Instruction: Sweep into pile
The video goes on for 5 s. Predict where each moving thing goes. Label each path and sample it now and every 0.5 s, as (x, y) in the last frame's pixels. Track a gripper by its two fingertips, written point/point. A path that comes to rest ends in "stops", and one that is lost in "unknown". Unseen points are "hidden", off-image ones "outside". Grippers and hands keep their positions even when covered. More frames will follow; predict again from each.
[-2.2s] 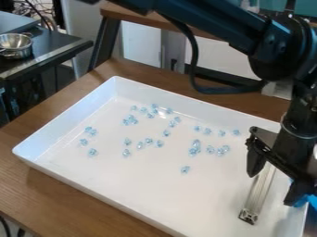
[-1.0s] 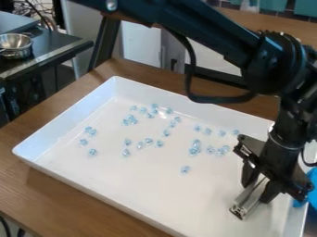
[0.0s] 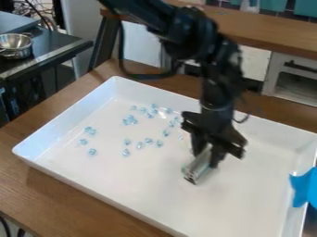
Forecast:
silver aluminum bar: (210, 152) (164, 133) (109, 124) (111, 121) (144, 136) (142, 150) (123, 145) (108, 138) (93, 131) (152, 138) (212, 145)
light blue crystal beads: (155, 132) (138, 127) (109, 119) (105, 121) (106, 122) (106, 123) (105, 122) stops
black robot gripper: (197, 156)/(212, 167) (150, 137)/(165, 146) (96, 127)/(109, 136) (95, 121)/(110, 131) (127, 137)/(143, 147) (125, 153)/(140, 163) (106, 149)/(122, 159) (91, 140)/(106, 150) (75, 132)/(91, 142) (136, 140)/(153, 150) (197, 149)/(215, 159)

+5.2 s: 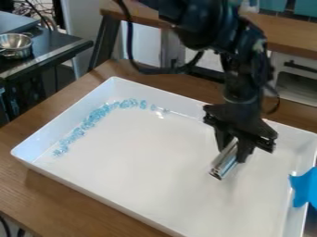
silver aluminum bar: (235, 147) (230, 149) (218, 147) (193, 138) (166, 127) (156, 121) (136, 113) (117, 107) (113, 108) (118, 103) (107, 130)
light blue crystal beads: (103, 122) (103, 122) (103, 121) (102, 120) (102, 118) (103, 116) (101, 114) (98, 113) (96, 114) stops
white rectangular tray: (172, 159) (172, 159) (172, 159) (172, 159) (173, 157) (175, 155) (176, 154) (176, 153) (175, 155) stops
black robot gripper: (222, 153)/(240, 162) (217, 154)/(234, 164) (205, 150)/(221, 160) (180, 141)/(195, 149) (152, 130)/(168, 137) (142, 124)/(158, 131) (121, 115)/(137, 122) (102, 110)/(118, 117) (98, 112)/(114, 118) (103, 106)/(120, 112) (92, 133)/(107, 142)

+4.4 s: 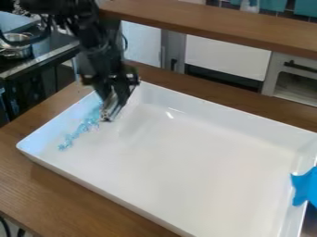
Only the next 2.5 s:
silver aluminum bar: (120, 97) (110, 124) (110, 135) (143, 132) (193, 152) (220, 176)
black robot gripper: (105, 100)/(122, 106) (94, 127)/(110, 136) (94, 137)/(110, 146) (127, 135)/(143, 144) (177, 156)/(195, 166) (203, 177)/(227, 188)

